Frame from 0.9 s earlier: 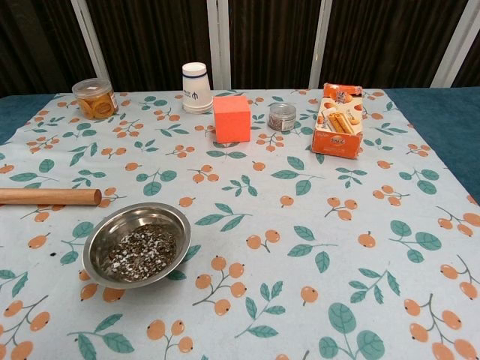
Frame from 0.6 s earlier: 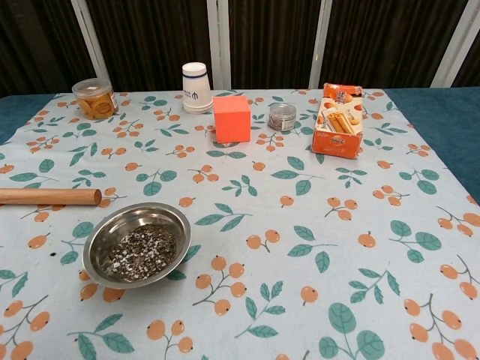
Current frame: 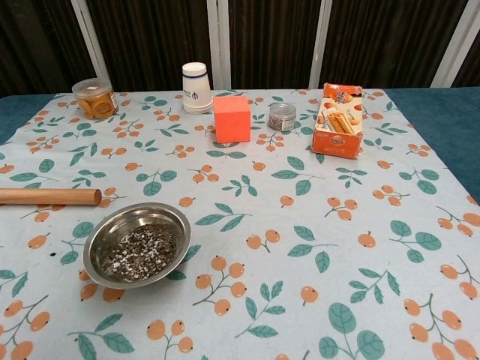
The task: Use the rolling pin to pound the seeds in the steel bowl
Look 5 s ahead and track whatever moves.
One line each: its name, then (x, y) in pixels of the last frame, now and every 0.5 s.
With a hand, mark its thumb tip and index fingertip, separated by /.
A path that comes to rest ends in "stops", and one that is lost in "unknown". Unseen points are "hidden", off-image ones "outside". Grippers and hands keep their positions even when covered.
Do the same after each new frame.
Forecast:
wooden rolling pin: (45, 196) (45, 196) (45, 196) (45, 196) (45, 196) (44, 202) (49, 182) (66, 139) (95, 101) (131, 86) (137, 119)
five-fingered robot hand: outside (0, 171)/(8, 131) (44, 191)/(53, 157) (78, 203)/(85, 176) (88, 208)/(93, 186) (92, 201)/(92, 184) (98, 160)/(95, 145) (107, 88)/(104, 72) (112, 29)/(105, 18) (137, 2)/(135, 0) (130, 33)/(139, 36)

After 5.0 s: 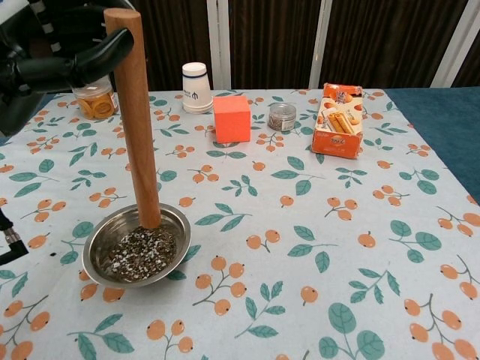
wooden rolling pin: (137, 119) (134, 157) (131, 177) (143, 151) (141, 170) (138, 153) (134, 137) (114, 119) (60, 101) (51, 146) (59, 176)
five-fingered robot hand: (130, 33)/(139, 36) (126, 83)/(138, 94) (127, 113)/(140, 124) (137, 74)/(151, 92) (141, 104)/(153, 114) (136, 81)/(148, 91) (137, 65)/(147, 76) (134, 62)/(136, 62) (104, 72)/(102, 54) (104, 132)/(107, 113) (106, 163)/(118, 132)

